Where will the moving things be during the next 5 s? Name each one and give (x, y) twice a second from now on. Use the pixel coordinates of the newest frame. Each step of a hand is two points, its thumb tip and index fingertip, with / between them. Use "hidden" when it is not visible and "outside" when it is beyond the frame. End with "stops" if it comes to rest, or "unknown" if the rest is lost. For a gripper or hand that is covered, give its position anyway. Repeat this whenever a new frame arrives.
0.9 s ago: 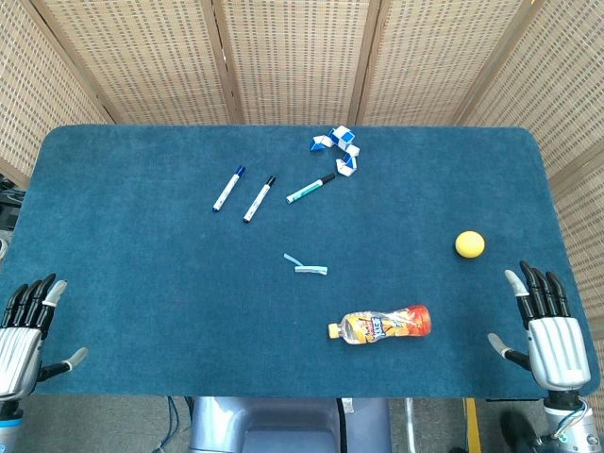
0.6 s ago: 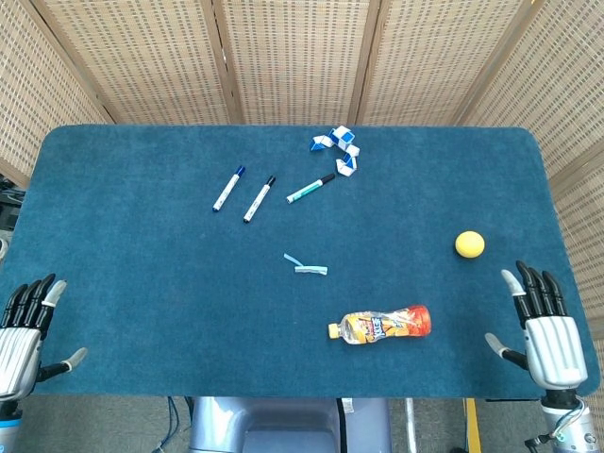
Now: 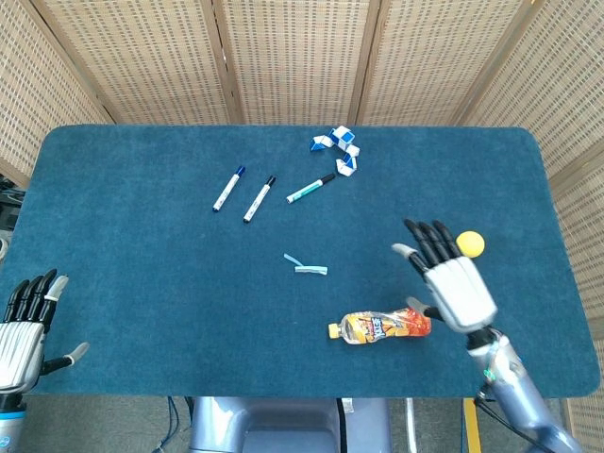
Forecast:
light blue sticky note pad: (311, 270) (311, 270) (311, 270) (311, 270) (311, 270) (312, 268) (306, 264) (297, 261) (293, 260) (291, 263) (290, 265)
light blue sticky note strip: (295, 261) (295, 261) (295, 261) (295, 261) (296, 261) (297, 261) (289, 259) (279, 258) (276, 254) (273, 259) (273, 260)
left robot hand: (87, 345)/(66, 277) (85, 336)/(62, 269) (88, 332)/(66, 265) (87, 330)/(65, 264) (83, 331)/(60, 264) (84, 332)/(62, 265) (92, 330)/(74, 263) (139, 302)/(143, 244) (210, 275)/(227, 239) (244, 270)/(256, 237) (265, 261)/(272, 241)
right robot hand: (410, 300)/(394, 247) (343, 274)/(327, 232) (319, 267)/(308, 244) (317, 268)/(308, 250) (313, 270)/(307, 259) (314, 268)/(310, 259) (308, 264)/(302, 252) (300, 261)/(291, 246) (295, 259)/(287, 244) (293, 262)/(285, 248) (293, 264)/(285, 250)

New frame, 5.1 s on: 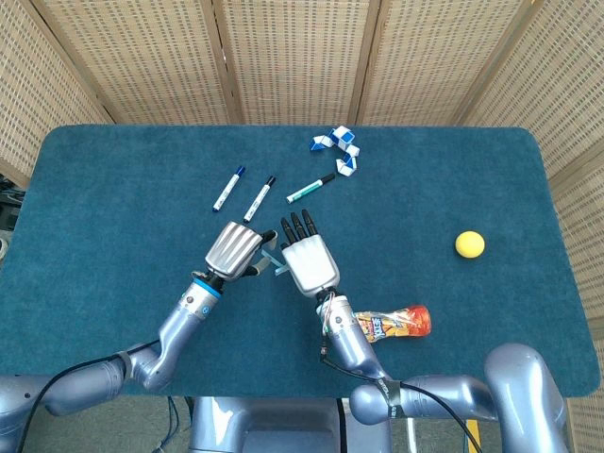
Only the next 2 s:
light blue sticky note pad: (290, 265) (293, 265) (294, 264) (298, 262) (303, 257)
light blue sticky note strip: (273, 260) (278, 259) (278, 260) (275, 259) (217, 251)
left robot hand: (268, 260)/(275, 243) (277, 262)/(281, 248) (279, 260)/(281, 251) (271, 259)/(273, 253) (217, 253)/(221, 230)
right robot hand: (293, 264)/(285, 250) (295, 263)/(288, 249) (297, 263)/(290, 249) (301, 261)/(293, 247) (305, 256)/(297, 240)

